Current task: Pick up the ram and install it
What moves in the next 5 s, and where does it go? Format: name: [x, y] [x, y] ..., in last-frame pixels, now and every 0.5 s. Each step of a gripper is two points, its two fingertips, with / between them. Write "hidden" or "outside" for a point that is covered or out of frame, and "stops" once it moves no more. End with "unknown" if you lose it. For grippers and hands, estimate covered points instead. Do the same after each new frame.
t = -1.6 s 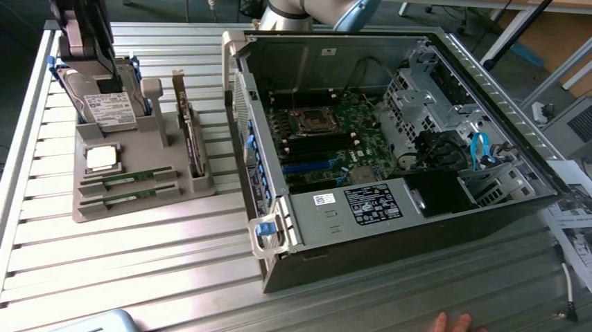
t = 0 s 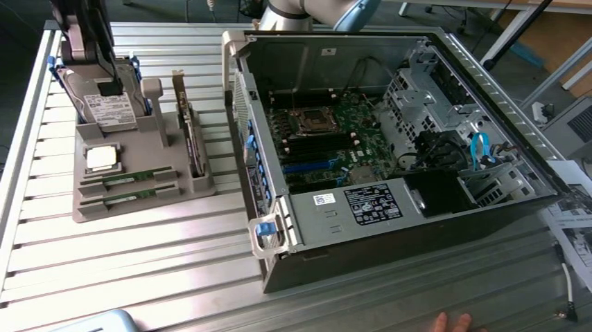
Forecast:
gripper: [103, 113]/[103, 113] [103, 113]/[103, 113] [101, 113]/[101, 114] [101, 113]/[101, 114] [102, 112]/[102, 112] [103, 111]/[103, 111] [103, 111]/[103, 111] [104, 114]/[104, 114] [105, 117]/[105, 117] [106, 121]/[106, 121] [107, 124]/[107, 124]

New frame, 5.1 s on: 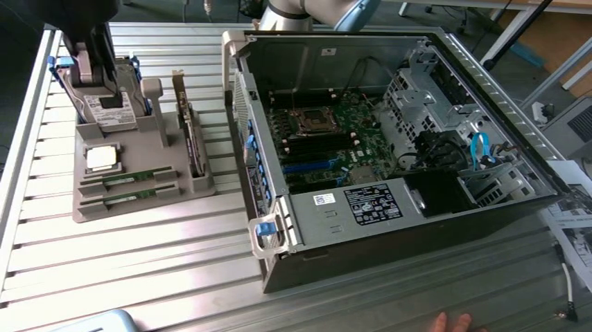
gripper: [107, 125]/[107, 125] [108, 127]/[107, 128] [108, 131]/[108, 131] [109, 134]/[109, 134] [110, 137]/[110, 137] stops

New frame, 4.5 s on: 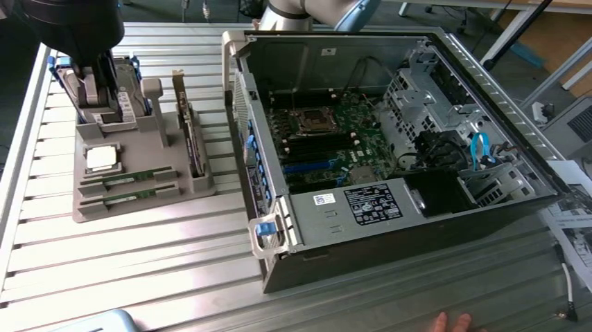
gripper: [109, 139]/[109, 139] [110, 139]/[110, 139] [111, 139]/[111, 139] [111, 139]/[110, 139] [110, 141]/[110, 141] [108, 143]/[108, 143] [107, 145]/[107, 146] [106, 148]/[106, 148] stops

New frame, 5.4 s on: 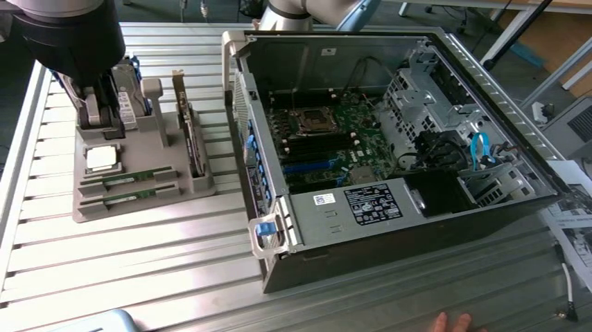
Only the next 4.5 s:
gripper: [106, 152]/[105, 152] [107, 154]/[106, 154] [108, 156]/[107, 156] [109, 158]/[109, 158] [110, 161]/[110, 161] [112, 163]/[111, 163] [113, 166]/[113, 166] stops

